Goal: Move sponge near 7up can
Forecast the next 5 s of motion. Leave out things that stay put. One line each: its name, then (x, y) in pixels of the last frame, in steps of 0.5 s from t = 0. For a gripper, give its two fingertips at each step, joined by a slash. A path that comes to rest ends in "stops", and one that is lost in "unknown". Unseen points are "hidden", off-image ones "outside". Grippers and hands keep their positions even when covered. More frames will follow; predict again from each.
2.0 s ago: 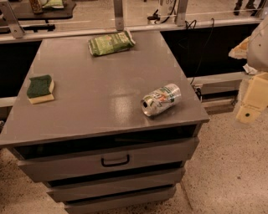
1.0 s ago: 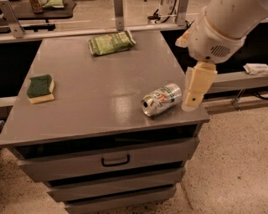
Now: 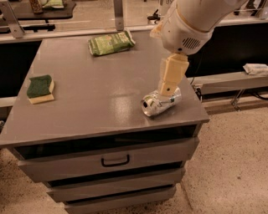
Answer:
green and yellow sponge: (41, 89) (41, 89) (41, 89) (41, 89) (41, 89) (41, 89) (41, 89) (41, 89) (41, 89) (43, 87) (56, 77)
robot gripper: (163, 99)/(151, 35) (127, 84)/(125, 28) (97, 80)/(103, 31) (70, 80)/(83, 39) (52, 88)/(69, 49) (45, 90)/(61, 53) (39, 93)/(54, 56) (35, 98)/(48, 61) (33, 102)/(43, 74) (36, 97)/(43, 76) (50, 87)/(57, 67)

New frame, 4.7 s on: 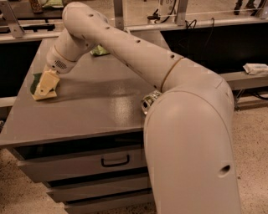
green and yellow sponge: (44, 86) (62, 72) (87, 66) (112, 73) (129, 78) (135, 81) (138, 82) (141, 82) (141, 83) stops
robot gripper: (37, 95)/(44, 75) (57, 83)/(63, 63) (85, 78)/(87, 57) (113, 85)/(108, 61) (132, 91)/(123, 65) (139, 92)/(128, 68) (143, 91)/(132, 69) (145, 91)/(134, 70) (148, 90)/(134, 64) (150, 90)/(134, 58) (154, 85)/(140, 50)

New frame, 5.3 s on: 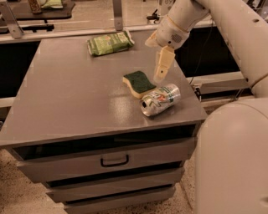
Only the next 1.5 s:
robot gripper: (157, 81)/(146, 43) (175, 75)/(170, 27) (182, 75)/(183, 21) (183, 75)/(188, 20)

